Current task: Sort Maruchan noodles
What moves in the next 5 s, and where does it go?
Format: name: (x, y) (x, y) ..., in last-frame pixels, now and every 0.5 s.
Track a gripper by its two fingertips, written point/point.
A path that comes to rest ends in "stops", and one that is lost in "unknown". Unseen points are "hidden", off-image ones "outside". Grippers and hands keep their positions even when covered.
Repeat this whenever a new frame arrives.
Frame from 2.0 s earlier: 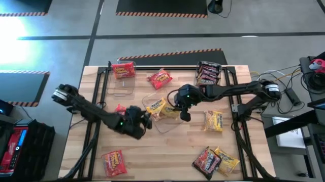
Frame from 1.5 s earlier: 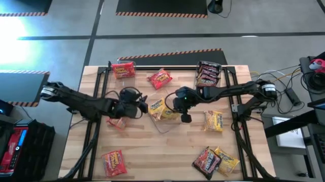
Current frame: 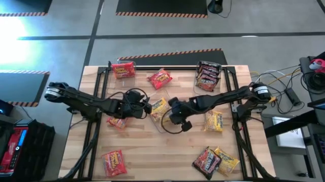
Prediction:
yellow Maruchan noodle packet: (171, 121) (172, 124) (172, 124) (172, 124) (172, 124) (172, 124) (172, 124) (172, 124) (173, 125) (181, 123) (182, 121)
yellow Maruchan noodle packet: (159, 109) (159, 109) (159, 109) (160, 110) (159, 110) (159, 110) (160, 109) (160, 109) (160, 110) (165, 111) (166, 108)
clear plastic container: (163, 111) (163, 111) (163, 111) (164, 111) (164, 111) (164, 111) (164, 111) (164, 111) (164, 112) (169, 112) (171, 110)
robot's left gripper: (145, 95)/(149, 97) (145, 95)/(149, 97) (145, 95)/(149, 97) (148, 99)/(152, 101) (145, 103)/(149, 105) (142, 105)/(146, 108) (144, 104)/(148, 106) stops
robot's right gripper: (172, 119)/(171, 118) (173, 126)/(171, 123) (173, 125)/(172, 123) (168, 113)/(167, 111) (168, 108)/(168, 106) (167, 96)/(166, 93) (163, 93)/(162, 88) (161, 94)/(161, 89) (161, 93)/(161, 90) (163, 93)/(163, 92) (166, 90)/(166, 89)

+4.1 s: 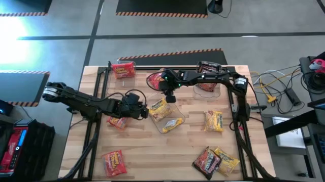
yellow Maruchan noodle packet: (173, 125) (183, 122) (181, 121) (181, 121) (181, 121) (170, 122) (165, 125) (172, 126) stops
yellow Maruchan noodle packet: (160, 110) (166, 111) (167, 108) (167, 107) (167, 107) (163, 105) (164, 107) (166, 108) stops
clear plastic container: (165, 112) (170, 112) (171, 110) (171, 109) (171, 109) (165, 108) (165, 109) (169, 111) stops
robot's left gripper: (143, 102)/(147, 104) (142, 102)/(146, 104) (142, 102)/(146, 105) (141, 103)/(145, 105) (137, 102)/(141, 104) (133, 101)/(138, 103) (133, 100)/(137, 103) (133, 100)/(137, 102) (134, 100)/(138, 102) (137, 97)/(141, 99) (145, 81)/(149, 82)
robot's right gripper: (161, 93)/(161, 90) (163, 93)/(163, 92) (167, 90)/(168, 89) (169, 90)/(169, 89) (169, 90)/(170, 89) (170, 90)/(171, 90) (175, 95)/(176, 95) (177, 95)/(177, 95) (177, 95)/(178, 94) (174, 85)/(175, 85) (172, 71)/(173, 70)

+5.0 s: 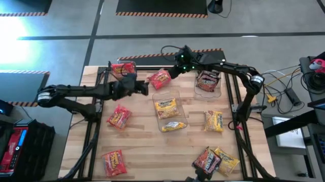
red Maruchan noodle packet: (159, 79) (159, 79) (159, 79) (159, 79) (159, 79) (159, 79) (160, 79) (160, 80) (160, 81) (161, 82) (167, 82)
robot's left gripper: (145, 81)/(149, 82) (144, 71)/(148, 71) (153, 76)/(157, 76) (156, 80)/(160, 80) (153, 85)/(157, 84) (151, 84)/(155, 83) (149, 85)/(153, 84) (152, 75)/(156, 75) (153, 70)/(157, 72) (153, 76)/(157, 77) (158, 81)/(162, 83)
robot's right gripper: (172, 71)/(173, 70) (171, 71)/(172, 71) (171, 75)/(172, 75) (172, 73)/(173, 73) (171, 72)/(172, 71) (170, 70)/(172, 69) (169, 73)/(171, 73) (167, 78)/(169, 78) (168, 84)/(169, 84) (169, 83)/(171, 82) (170, 76)/(172, 75)

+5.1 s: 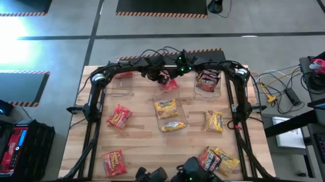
robot's left gripper: (158, 80)/(161, 81) (163, 80)/(166, 82) (158, 85)/(161, 86) (156, 87)/(159, 88) (156, 86)/(159, 87) (155, 86)/(159, 87) (155, 86)/(158, 87) (154, 87)/(157, 87) (154, 87)/(157, 88) (154, 87)/(157, 87) (156, 83)/(159, 84)
robot's right gripper: (170, 75)/(172, 74) (171, 74)/(173, 73) (171, 75)/(173, 75) (171, 76)/(173, 75) (170, 78)/(171, 77) (170, 74)/(172, 74) (169, 76)/(172, 74) (168, 83)/(170, 81) (166, 85)/(169, 84) (166, 84)/(168, 83) (169, 81)/(170, 80)

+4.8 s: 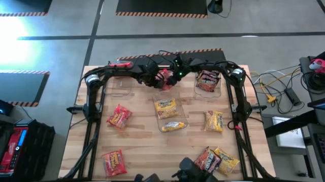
red Maruchan noodle packet: (164, 79) (167, 79) (170, 79) (170, 73) (169, 73) (168, 73) (165, 72) stops
robot's left gripper: (155, 86)/(158, 87) (158, 82)/(162, 84) (163, 73)/(166, 77) (163, 66)/(166, 72) (163, 62)/(166, 68) (164, 64)/(166, 71) (164, 67)/(166, 73) stops
robot's right gripper: (167, 83)/(168, 82) (171, 83)/(172, 82) (175, 82)/(175, 80) (174, 75)/(174, 72) (176, 73)/(175, 71) (175, 74)/(174, 71) (173, 73)/(172, 70) (170, 72)/(169, 69) stops

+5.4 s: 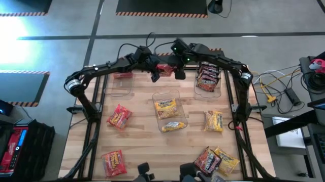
red Maruchan noodle packet: (164, 70) (161, 58) (161, 52) (161, 45) (162, 38) (164, 34) (166, 36) (168, 38) (169, 39) (172, 37) (174, 36)
robot's left gripper: (162, 67)/(163, 69) (159, 56)/(160, 58) (157, 47)/(159, 49) (157, 45)/(159, 47) (157, 33)/(158, 34) (159, 32)/(160, 33) (161, 34)/(162, 35) (163, 37)/(164, 38) (164, 38)/(165, 40) (164, 38)/(165, 40) (159, 33)/(162, 37)
robot's right gripper: (172, 71)/(172, 65) (174, 66)/(175, 62) (172, 68)/(173, 65) (168, 59)/(169, 57) (176, 45)/(176, 45) (174, 45)/(172, 42) (173, 44)/(172, 40) (174, 40)/(173, 36) (173, 39)/(173, 36) (175, 38)/(174, 36) (178, 37)/(177, 35)

